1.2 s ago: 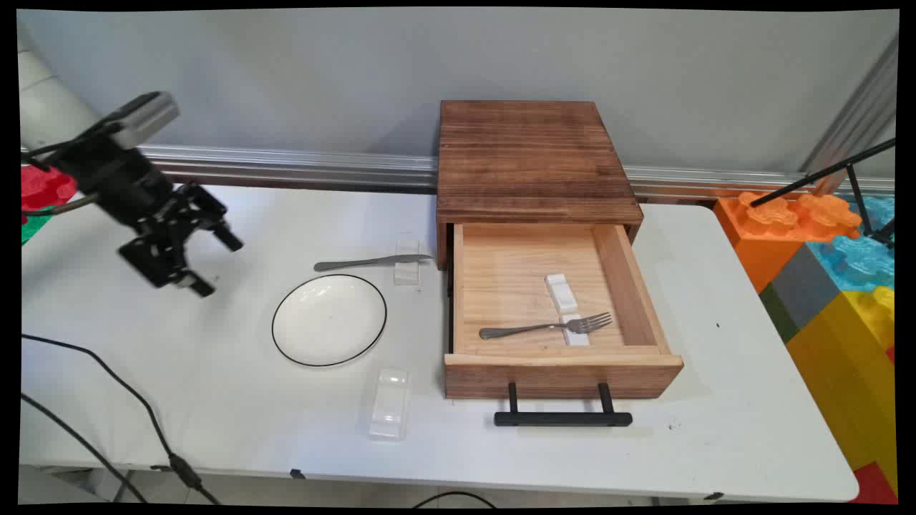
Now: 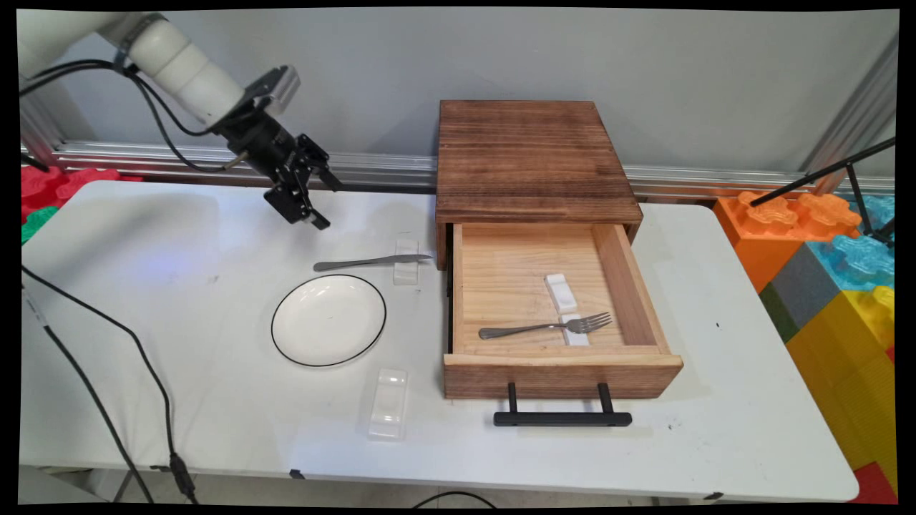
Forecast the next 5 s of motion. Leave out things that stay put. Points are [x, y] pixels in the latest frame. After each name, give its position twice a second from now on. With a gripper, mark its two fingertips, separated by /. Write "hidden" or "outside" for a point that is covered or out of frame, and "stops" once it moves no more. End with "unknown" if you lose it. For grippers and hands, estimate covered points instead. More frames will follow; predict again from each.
silver table knife: [374, 262] [374, 262] [374, 262] [374, 262] [374, 262] [373, 261] [370, 260] [368, 259] [358, 246] [348, 233] [359, 217]
black robot gripper: [325, 226]/[338, 187] [337, 239]/[350, 203] [348, 253]/[361, 218] [359, 264]/[371, 231] [362, 266]/[375, 234] [365, 267]/[377, 239] [367, 266]/[375, 247] [368, 265]/[374, 256] [359, 252]/[364, 244] [350, 239]/[354, 230] [360, 223]/[365, 214]

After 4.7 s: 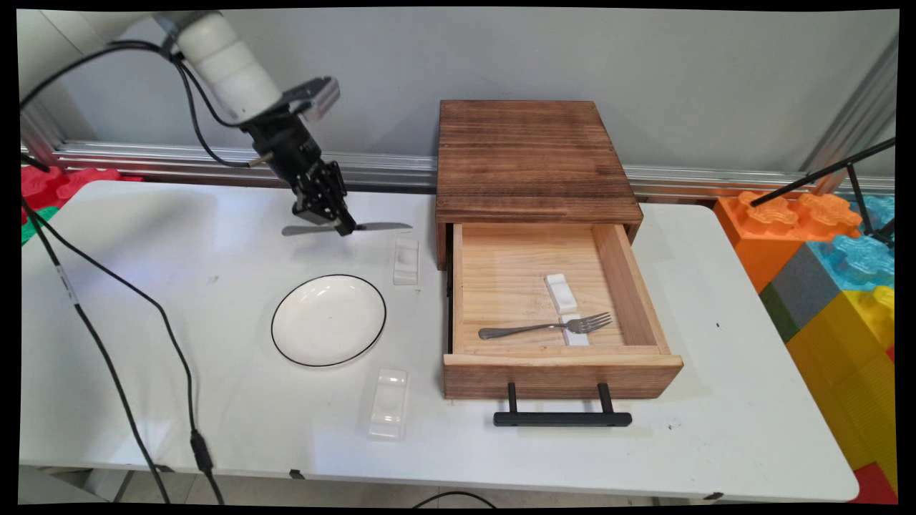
silver table knife: [346, 227] [368, 213] [427, 213] [499, 222] [543, 234] [553, 255] [553, 270] [550, 281] [546, 291] [543, 297] [541, 302]
black robot gripper: [346, 233]/[352, 225] [369, 219]/[375, 210] [427, 219]/[432, 210] [499, 229]/[501, 220] [548, 240]/[547, 230] [557, 260]/[555, 251] [556, 276]/[555, 268] [553, 287]/[551, 278] [549, 297]/[548, 288] [549, 304]/[546, 289] [552, 312]/[544, 272]

